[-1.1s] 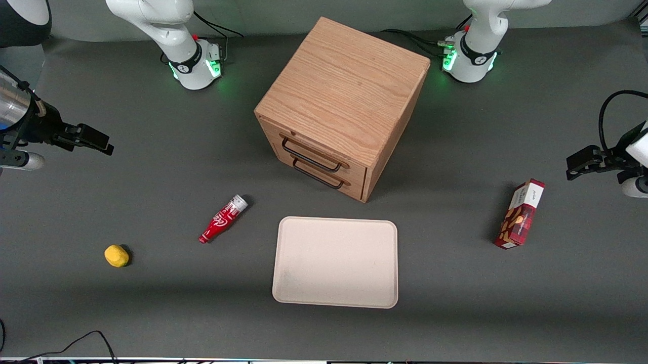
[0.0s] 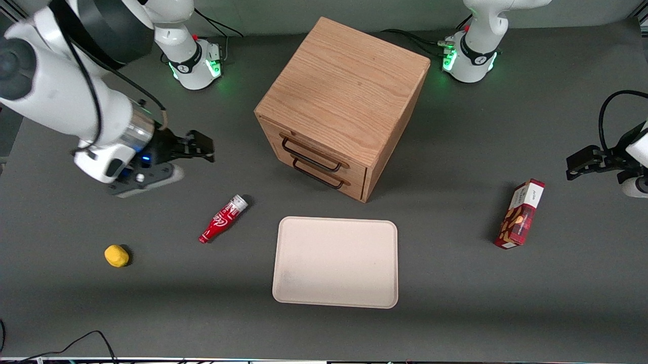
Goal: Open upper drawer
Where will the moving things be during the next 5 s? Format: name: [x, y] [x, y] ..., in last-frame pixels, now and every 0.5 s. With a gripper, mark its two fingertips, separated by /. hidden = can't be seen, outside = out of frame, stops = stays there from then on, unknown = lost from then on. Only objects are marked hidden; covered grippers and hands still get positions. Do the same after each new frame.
upper wooden drawer: [336, 112] [336, 112] [336, 112] [336, 112] [336, 112] [332, 119] [319, 141] [305, 164] [295, 181] [293, 186] [293, 186]
left gripper: [214, 159]/[212, 145] [247, 158]/[245, 146] [280, 158]/[278, 147] [313, 158]/[310, 149] [312, 158]/[309, 150] [304, 164]/[300, 155] [281, 183]/[275, 175] [259, 203]/[251, 194] [243, 217]/[233, 208] [233, 226]/[221, 214] [212, 237]/[198, 213]

